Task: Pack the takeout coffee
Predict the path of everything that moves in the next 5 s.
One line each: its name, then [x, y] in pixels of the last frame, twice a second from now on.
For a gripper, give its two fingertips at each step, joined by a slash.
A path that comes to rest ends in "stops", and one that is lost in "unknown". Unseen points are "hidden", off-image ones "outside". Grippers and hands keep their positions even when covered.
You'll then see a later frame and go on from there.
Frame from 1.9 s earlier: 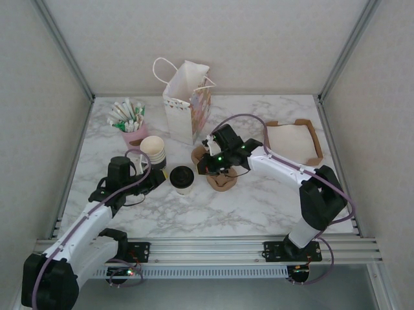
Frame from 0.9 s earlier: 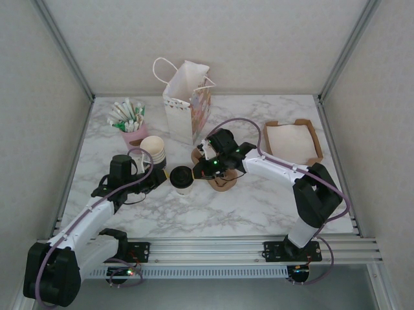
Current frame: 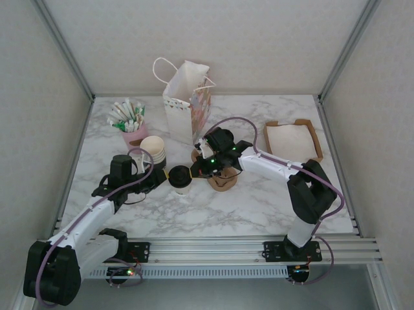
robot's left gripper: [167, 176]/[168, 175] [165, 175]/[165, 174] [162, 175]/[162, 174] [154, 167]/[159, 163] [139, 151]/[152, 145] [139, 150]/[152, 143] [142, 142]/[156, 136] [152, 137]/[168, 133] [148, 107]/[171, 100] [149, 89]/[167, 84] [150, 87]/[153, 86]
robot's right gripper: [191, 177]/[191, 177] [188, 174]/[188, 174] [187, 173]/[187, 173] [192, 166]/[194, 166] [208, 169]/[221, 165] [215, 173]/[234, 166] [222, 171]/[244, 167] [223, 161]/[247, 159] [225, 153]/[250, 152] [223, 142]/[247, 142] [211, 121]/[231, 122]

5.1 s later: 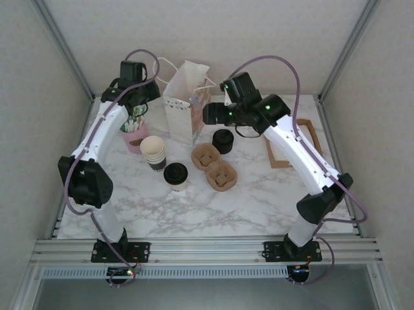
white paper bag with handles: [188, 103] [189, 103] [190, 105] [189, 105] [184, 102] [200, 85] [234, 104] [245, 122] [255, 141] [259, 147] [259, 147]
robot's left gripper: [153, 90]/[155, 89] [163, 95]/[163, 95] [171, 102]/[171, 102] [169, 102]/[169, 102] [165, 99]/[165, 99] [153, 91]/[154, 91] [158, 100]/[158, 99] [175, 110]/[175, 110] [188, 120]/[189, 120] [204, 129]/[207, 129] [200, 132]/[215, 134]
robot's right gripper: [208, 116]/[227, 117] [198, 97]/[211, 99] [202, 99]/[211, 101] [201, 101]/[206, 102] [203, 99]/[203, 99] [222, 81]/[222, 81] [262, 107]/[262, 107] [281, 136]/[281, 136] [278, 141]/[278, 141] [277, 142]/[283, 143] [273, 140]/[299, 145]

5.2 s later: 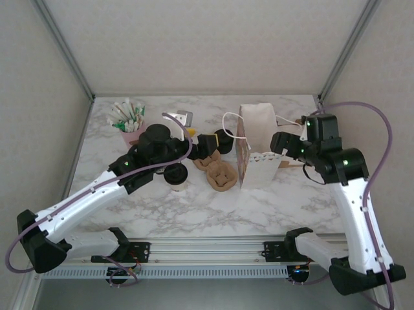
robot's left gripper: [195, 131]/[216, 135] [185, 132]/[204, 138] [177, 140]/[197, 147] [168, 144]/[189, 150] [157, 145]/[178, 149] [149, 151]/[169, 153] [149, 157]/[169, 160] [154, 160]/[174, 163] [157, 160]/[176, 164] [160, 159]/[178, 161] [162, 159]/[179, 162]
robot's right gripper: [278, 141]/[304, 148] [276, 143]/[298, 152] [254, 143]/[271, 146] [219, 152]/[239, 147] [195, 165]/[218, 152] [193, 168]/[213, 156] [204, 166]/[217, 159] [210, 166]/[221, 161] [210, 169]/[219, 163] stops

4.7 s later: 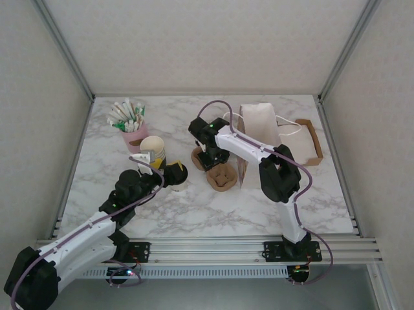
brown pulp cup carrier: [214, 167] [214, 167] [213, 167] [212, 166] [209, 160] [206, 154] [218, 144] [232, 133] [247, 122] [254, 120] [260, 118]
robot's left gripper: [161, 159]/[178, 161] [162, 159]/[179, 161] [162, 159]/[179, 161] [161, 159]/[179, 161] [160, 158]/[177, 160] [158, 155]/[174, 158] [154, 139]/[169, 142] [162, 129]/[177, 132] [196, 120]/[210, 123] [220, 122]/[229, 123] [228, 124]/[229, 124]
robot's right gripper: [209, 168]/[219, 163] [211, 167]/[217, 163] [210, 167]/[216, 163] [209, 166]/[216, 163] [206, 159]/[213, 156] [203, 155]/[210, 153] [202, 150]/[209, 148] [216, 136]/[223, 134] [246, 123]/[253, 123] [259, 120]/[266, 121] [260, 115]/[268, 117]

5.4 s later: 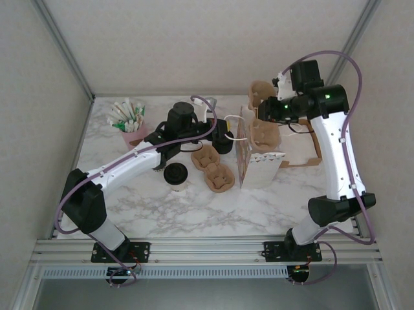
brown pulp cup carrier: [264, 117] [264, 119] [263, 120] [263, 118] [262, 123] [262, 128] [262, 131] [261, 133] [261, 135] stops
robot's right gripper: [261, 115]/[268, 116] [263, 122]/[270, 123] [261, 120]/[268, 121] [260, 116]/[267, 117] [259, 124]/[266, 125] [260, 127]/[267, 128] [258, 132]/[265, 132] [258, 134]/[266, 134] [259, 136]/[266, 136] [257, 139]/[264, 138] [258, 144]/[265, 143]

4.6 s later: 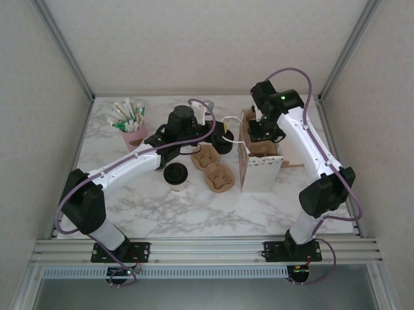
brown pulp cup carrier: [260, 137] [260, 137] [258, 138] [255, 138] [255, 140] [254, 143] [254, 147] [253, 151] [252, 154] stops
robot's right gripper: [257, 140]/[264, 139] [257, 143]/[264, 142] [258, 141]/[265, 140] [253, 142]/[260, 141] [252, 145]/[259, 143] [251, 150]/[258, 148] [250, 155]/[257, 154] [250, 160]/[256, 159] [249, 163]/[256, 162] stops

